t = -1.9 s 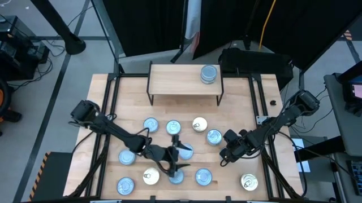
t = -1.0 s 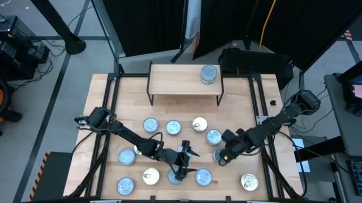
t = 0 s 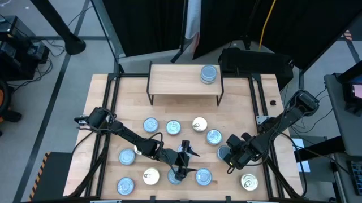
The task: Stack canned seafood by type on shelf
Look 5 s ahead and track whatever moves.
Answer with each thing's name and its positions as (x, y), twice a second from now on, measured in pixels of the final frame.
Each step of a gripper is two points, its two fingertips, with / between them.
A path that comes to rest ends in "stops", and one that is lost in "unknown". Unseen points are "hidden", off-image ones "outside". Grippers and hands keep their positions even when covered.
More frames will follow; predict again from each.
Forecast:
silver can with green label: (225, 153) (226, 153) (226, 153) (227, 153) (227, 153) (230, 154) (236, 156) (235, 156) (234, 156) (233, 156) hidden
robot's left gripper: (200, 157)/(197, 170) (200, 157)/(197, 170) (200, 157)/(197, 170) (200, 157)/(197, 170) (200, 157)/(197, 170) (200, 157)/(198, 170) (203, 157)/(200, 171) (204, 157)/(201, 171) (199, 151)/(197, 165) (197, 143)/(197, 158) (197, 143)/(196, 157)
robot's right gripper: (232, 149)/(232, 149) (233, 150)/(233, 150) (234, 152)/(234, 152) (236, 154)/(236, 154) (235, 154)/(235, 154) (238, 155)/(238, 155) (240, 159)/(240, 159) (242, 166)/(242, 165) (236, 165)/(232, 156) (237, 165)/(229, 154) (226, 165)/(232, 154)

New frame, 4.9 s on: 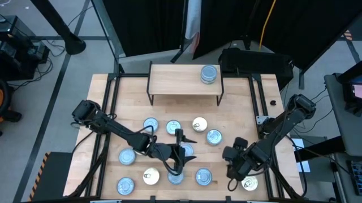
silver can with green label: hidden (231, 151) (226, 149) hidden hidden hidden hidden (218, 76) (208, 68) hidden hidden
robot's left gripper: (197, 143)/(196, 157) (194, 148)/(192, 162) (194, 146)/(192, 160) (194, 144)/(193, 158) (193, 144)/(192, 158) (193, 141)/(192, 155) (177, 118)/(181, 133) (166, 108)/(172, 123) (162, 100)/(169, 114) (159, 94)/(167, 107) (160, 94)/(168, 107)
robot's right gripper: (228, 165)/(231, 153) (228, 159)/(238, 153) (229, 156)/(237, 148) (225, 149)/(229, 138) (223, 148)/(226, 139) (223, 151)/(225, 147) (213, 124)/(214, 119) (216, 78)/(217, 74) (206, 69)/(208, 64) stops

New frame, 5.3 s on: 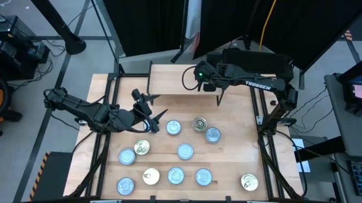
robot's left gripper: (161, 95)/(168, 109) (163, 98)/(169, 111) (166, 103)/(170, 117) (166, 104)/(171, 119) (162, 106)/(166, 119) (151, 130)/(153, 134) (131, 159)/(131, 159) (123, 166)/(123, 166) (123, 165)/(123, 165) (123, 163)/(123, 164) (122, 168)/(122, 168)
robot's right gripper: (207, 71)/(208, 64) (208, 76)/(209, 65) (211, 78)/(212, 67) (210, 78)/(212, 68) (209, 94)/(213, 83) (208, 134)/(209, 123) (205, 144)/(206, 133) (194, 150)/(194, 139) (194, 155)/(193, 144) stops

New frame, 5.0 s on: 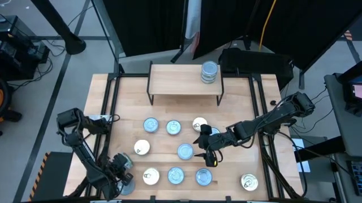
silver can with green label: (126, 160) (126, 160) hidden hidden hidden (154, 158) (161, 150) (166, 152) (166, 157) (166, 157) (168, 154)
robot's left gripper: (122, 168)/(122, 168) (121, 164)/(121, 165) (126, 154)/(123, 170) (129, 153)/(123, 164) (127, 154)/(125, 158) (143, 158)/(141, 164) (160, 140)/(158, 147) (165, 146)/(163, 150) (163, 152)/(161, 156) (163, 151)/(161, 155) (164, 149)/(163, 153)
robot's right gripper: (195, 155)/(193, 144) (195, 155)/(193, 144) (198, 158)/(196, 147) (199, 158)/(197, 147) (197, 158)/(194, 146) (202, 173)/(196, 164) (194, 154)/(192, 156) (183, 148)/(181, 157) (178, 154)/(176, 164) (177, 155)/(175, 164) (174, 150)/(171, 157)

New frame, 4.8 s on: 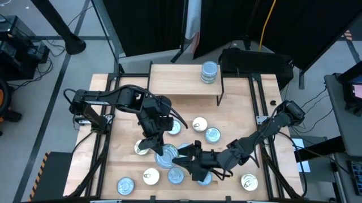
silver can with green label: (167, 156) (170, 151) (176, 147) (182, 143) (205, 140) (208, 143) (204, 132) (199, 113) (200, 103) (200, 105) (208, 86)
robot's left gripper: (163, 150)/(162, 154) (167, 145)/(165, 151) (165, 126)/(163, 136) (162, 123)/(157, 139) (183, 132)/(182, 146) (199, 140)/(199, 153) (202, 136)/(202, 144) (193, 108)/(193, 115) (196, 100)/(196, 107) (196, 102)/(196, 109) (175, 89)/(181, 108)
robot's right gripper: (175, 152)/(172, 160) (173, 148)/(171, 151) (175, 144)/(173, 145) (184, 144)/(184, 141) (207, 143)/(208, 137) (210, 145)/(210, 139) (207, 142)/(206, 136) (203, 115)/(205, 102) (203, 111)/(206, 99) (204, 109)/(204, 104) (211, 90)/(212, 86)

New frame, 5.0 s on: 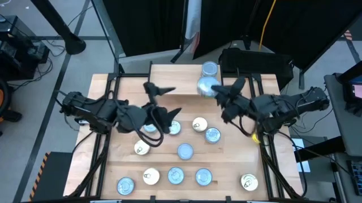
silver can with green label: (208, 86) (213, 61) (212, 61) (212, 64) (211, 66) stops
robot's left gripper: (175, 89)/(181, 108) (162, 111)/(168, 125) (161, 114)/(166, 126) (161, 113)/(166, 126) (161, 113)/(166, 126) (161, 113)/(166, 126) (161, 114)/(166, 126) (161, 114)/(166, 126) (159, 117)/(164, 129) (157, 142)/(158, 144) (172, 162)/(172, 162)
robot's right gripper: (211, 90)/(212, 86) (214, 65)/(214, 60) (212, 63)/(212, 57) (212, 67)/(211, 62) (212, 70)/(211, 63) (213, 72)/(211, 61) (216, 69)/(214, 59) (221, 66)/(219, 55) (233, 71)/(238, 62) (233, 116)/(232, 114) (220, 126)/(219, 125)

